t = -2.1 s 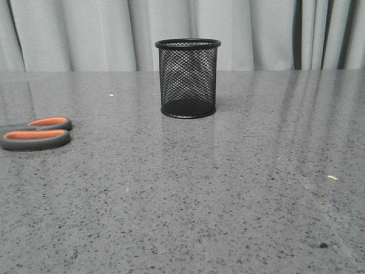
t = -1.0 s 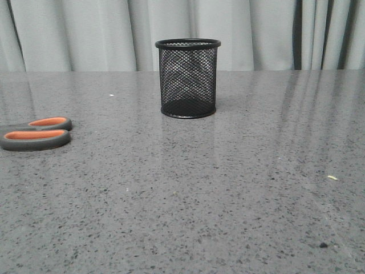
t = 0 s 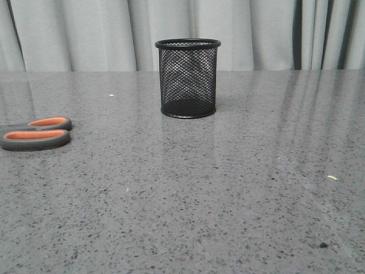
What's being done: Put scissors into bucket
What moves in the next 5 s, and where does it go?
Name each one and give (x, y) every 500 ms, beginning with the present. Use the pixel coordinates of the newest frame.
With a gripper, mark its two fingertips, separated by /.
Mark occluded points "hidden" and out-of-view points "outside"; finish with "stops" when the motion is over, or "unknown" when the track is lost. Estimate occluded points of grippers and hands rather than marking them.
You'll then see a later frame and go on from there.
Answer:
robot's left gripper: outside outside outside outside outside outside outside outside outside outside (1, 127)/outside

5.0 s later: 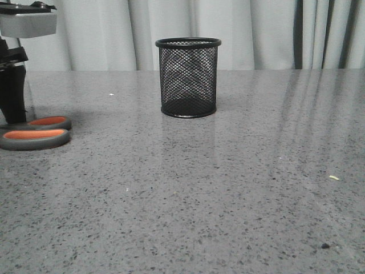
grey and orange scissors: (33, 134) (36, 131) (42, 131) hidden hidden hidden hidden hidden hidden (181, 3) (185, 2)
robot's left gripper: (1, 127)/outside (6, 127)/outside (4, 126)/outside outside outside outside outside outside outside stops

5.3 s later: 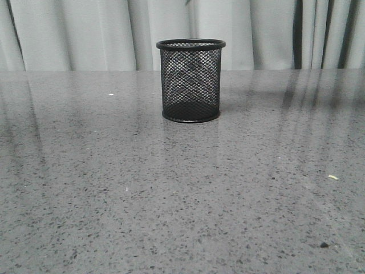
grey and orange scissors: (188, 2) (192, 14) (212, 18) (213, 34) (215, 37) (216, 40) (217, 43) stops

